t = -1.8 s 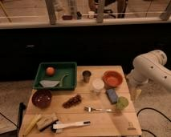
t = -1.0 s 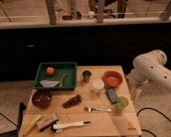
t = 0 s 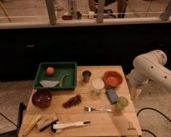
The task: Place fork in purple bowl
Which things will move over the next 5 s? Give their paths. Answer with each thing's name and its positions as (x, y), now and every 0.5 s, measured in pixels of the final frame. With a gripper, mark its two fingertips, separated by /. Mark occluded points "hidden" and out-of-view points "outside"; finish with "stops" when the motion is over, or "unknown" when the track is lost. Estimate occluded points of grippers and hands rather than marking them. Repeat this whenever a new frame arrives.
robot's right gripper: (133, 100)/(128, 81) (133, 100)/(128, 81) (133, 100)/(128, 81) (130, 103)/(125, 84) (127, 107)/(121, 87) (123, 111)/(117, 90) (118, 116)/(112, 95) (114, 120)/(108, 98) (108, 123)/(103, 101) (102, 123)/(98, 102) (99, 122)/(96, 102)

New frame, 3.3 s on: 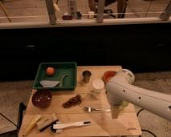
robot's right gripper: (114, 119)/(109, 97) (109, 122)/(104, 100) (103, 123)/(98, 101) (99, 122)/(96, 102) (97, 122)/(95, 102) (96, 122)/(95, 102) (96, 122)/(95, 102) (95, 120)/(95, 105) (96, 115)/(96, 110) (96, 111)/(96, 109) (98, 112)/(97, 106)

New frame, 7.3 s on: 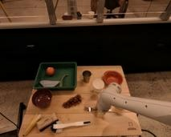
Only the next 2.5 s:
silver fork: (98, 110) (98, 111) (98, 111) (96, 109) (95, 107) (94, 106)
robot's right gripper: (98, 115)/(98, 111) (98, 114)/(98, 113) (97, 113)/(96, 112) (96, 111)/(96, 110) (95, 108)/(95, 107) (93, 108)/(93, 106)

